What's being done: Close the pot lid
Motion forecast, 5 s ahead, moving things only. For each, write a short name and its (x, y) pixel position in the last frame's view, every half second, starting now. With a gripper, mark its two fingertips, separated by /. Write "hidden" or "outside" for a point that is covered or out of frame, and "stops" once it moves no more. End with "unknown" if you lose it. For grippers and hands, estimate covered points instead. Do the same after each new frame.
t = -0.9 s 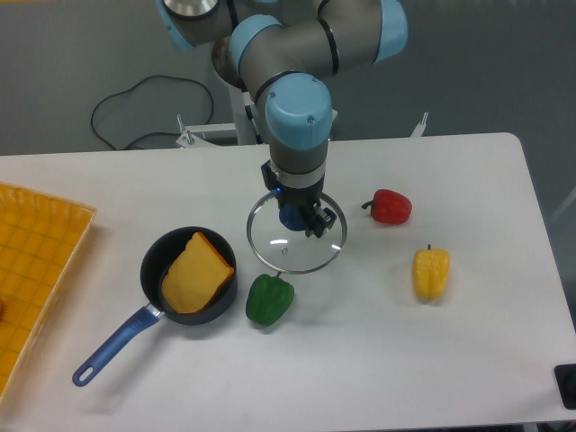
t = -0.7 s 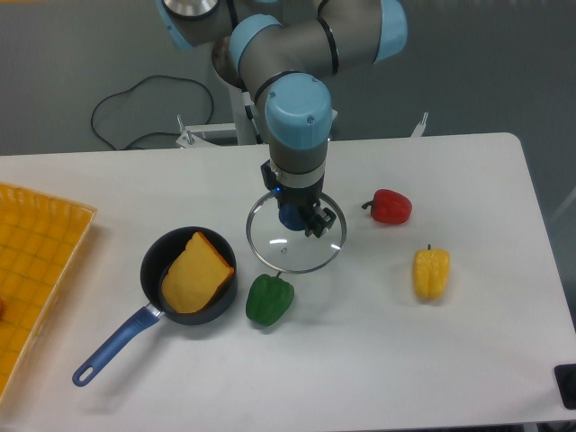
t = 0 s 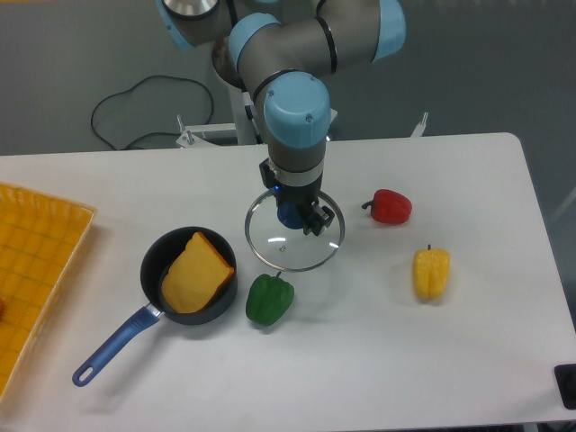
glass lid with blue knob: (294, 230) (287, 230) (275, 233) (246, 239) (225, 248) (208, 254) (194, 258) (188, 261) (186, 267) stops
gripper: (304, 226)/(287, 210) (299, 226)/(282, 210) (286, 229)/(269, 214) (252, 234)/(235, 219) (232, 243)/(214, 229) (215, 251)/(197, 238) (201, 255)/(182, 243) (197, 257)/(179, 246) (193, 263)/(175, 252) stops

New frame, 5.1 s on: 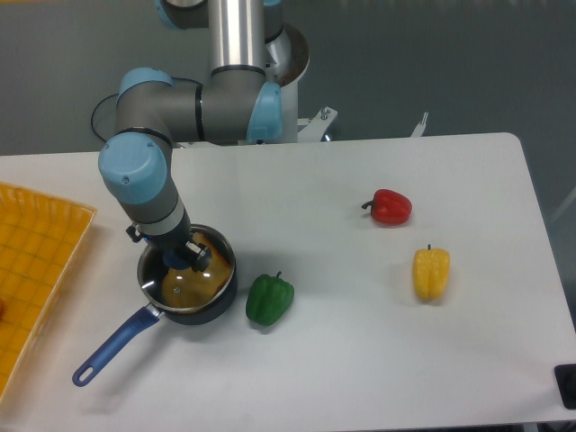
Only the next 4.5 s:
gripper: (193, 264)/(174, 253) (193, 264)/(175, 252) (194, 264)/(175, 252) (194, 267)/(175, 255) (194, 267)/(175, 255) (195, 268)/(175, 255) (200, 269)/(172, 252) (207, 269)/(168, 245) (227, 259)/(187, 232) (314, 232)/(283, 193)

